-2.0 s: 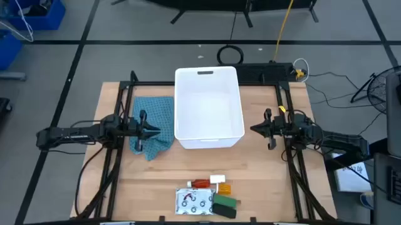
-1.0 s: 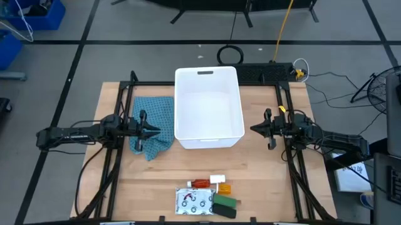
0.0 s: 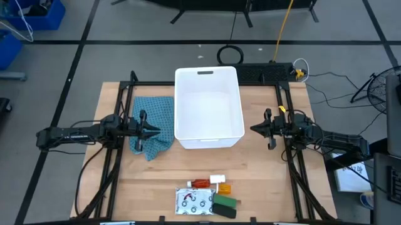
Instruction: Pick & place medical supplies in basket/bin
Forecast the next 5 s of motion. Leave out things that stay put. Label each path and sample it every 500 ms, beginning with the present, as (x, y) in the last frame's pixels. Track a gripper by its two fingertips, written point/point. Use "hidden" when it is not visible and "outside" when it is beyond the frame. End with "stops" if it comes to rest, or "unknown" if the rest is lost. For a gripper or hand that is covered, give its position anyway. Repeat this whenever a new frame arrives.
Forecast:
robot's left gripper: (161, 130)/(160, 133) (161, 130)/(160, 133) (161, 130)/(160, 133) (161, 130)/(160, 133) (161, 130)/(160, 133) (161, 128)/(160, 131) (161, 126)/(161, 128) (160, 120)/(161, 122) stops
robot's right gripper: (249, 130)/(249, 130) (249, 130)/(249, 130) (249, 130)/(249, 130) (249, 130)/(249, 130) (249, 129)/(249, 129) (261, 122)/(261, 120) (242, 140)/(241, 134) (230, 183)/(230, 176) (228, 213)/(227, 206) (229, 218)/(228, 209) (227, 218)/(226, 209)

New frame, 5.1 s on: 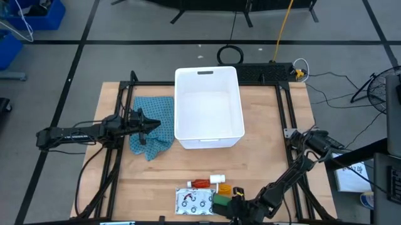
black bottle: (224, 211) (224, 211) (225, 208) (227, 203) (238, 177) (228, 133) (212, 84) (204, 100) (206, 109) (206, 103) (208, 103)
robot's right gripper: (227, 219)/(227, 210) (230, 217)/(229, 208) (229, 211)/(229, 210) (230, 206)/(229, 204) (242, 174)/(241, 172) (238, 154)/(238, 152) (218, 88)/(219, 85) (206, 101)/(206, 99) (207, 109)/(207, 107) (209, 107)/(208, 99) (209, 97)/(207, 88)

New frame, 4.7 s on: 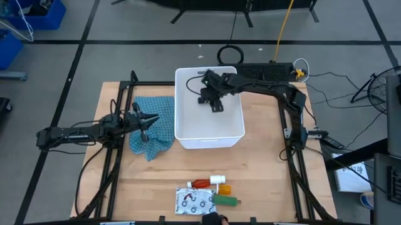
red bottle with white cap: (199, 184) (199, 184) (199, 184) (199, 184) (199, 184) (199, 184) (199, 184) (199, 184) (200, 184) (200, 185) (195, 172)
robot's left gripper: (158, 115)/(159, 118) (159, 115)/(159, 118) (159, 115)/(159, 118) (158, 114)/(158, 116) (158, 122)/(158, 125) (175, 146)/(175, 149) (187, 180)/(187, 184) (195, 179)/(196, 194) (192, 180)/(193, 196) (192, 185)/(192, 190) (192, 188)/(192, 188)
robot's right gripper: (209, 102)/(208, 92) (224, 101)/(222, 97) (246, 128)/(245, 128) (253, 130)/(253, 130) (251, 128)/(251, 128) (250, 130)/(250, 130) stops

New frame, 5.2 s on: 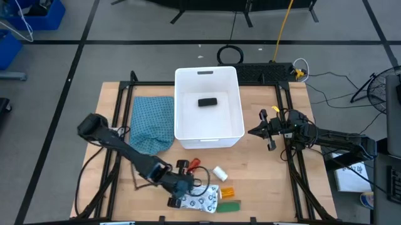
patterned wipes pack: (199, 197) (182, 187) (157, 146) (151, 120) (170, 113) (202, 113) (214, 121) (213, 125) stops
white pill bottle: (220, 173) (226, 168) (231, 164) (235, 161) (241, 156) (247, 151) (253, 146) (259, 142) (265, 137) (272, 133) (277, 130)
robot's left gripper: (192, 188)/(192, 188) (176, 176)/(176, 176) (150, 131)/(150, 131) (140, 104)/(140, 104) (177, 92)/(177, 92) (209, 98)/(210, 98) (210, 115)/(210, 115) (210, 112)/(211, 119) (191, 100)/(190, 113) (168, 119)/(168, 120) (162, 125)/(162, 125)

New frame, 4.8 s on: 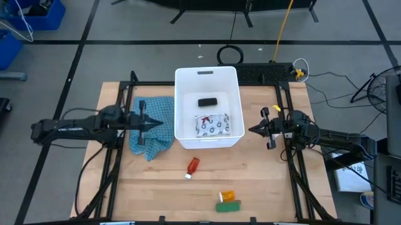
robot's right gripper: (249, 130)/(249, 130) (248, 121)/(248, 121) (262, 106)/(262, 106) (274, 117)/(274, 117) (269, 124)/(275, 120) (270, 129)/(281, 123) (268, 130)/(278, 126) (276, 125)/(284, 120) (273, 129)/(281, 123) (276, 125)/(284, 120) (271, 124)/(279, 120)

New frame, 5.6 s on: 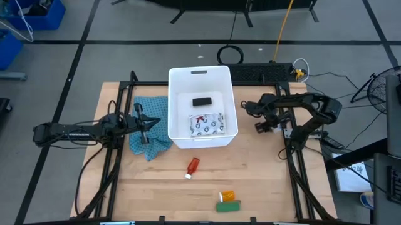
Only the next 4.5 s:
white pill bottle: (277, 126) (276, 125) (276, 124) (263, 105) (250, 86) (239, 87) (229, 101) (208, 91) (196, 86) hidden
robot's right gripper: (273, 131)/(282, 127) (276, 131)/(283, 128) (278, 131)/(283, 129) (274, 120)/(279, 118) (257, 90)/(262, 88) (229, 94)/(230, 88) (224, 106)/(225, 100) (212, 93)/(212, 86) (200, 94)/(199, 88) (209, 96)/(207, 90)

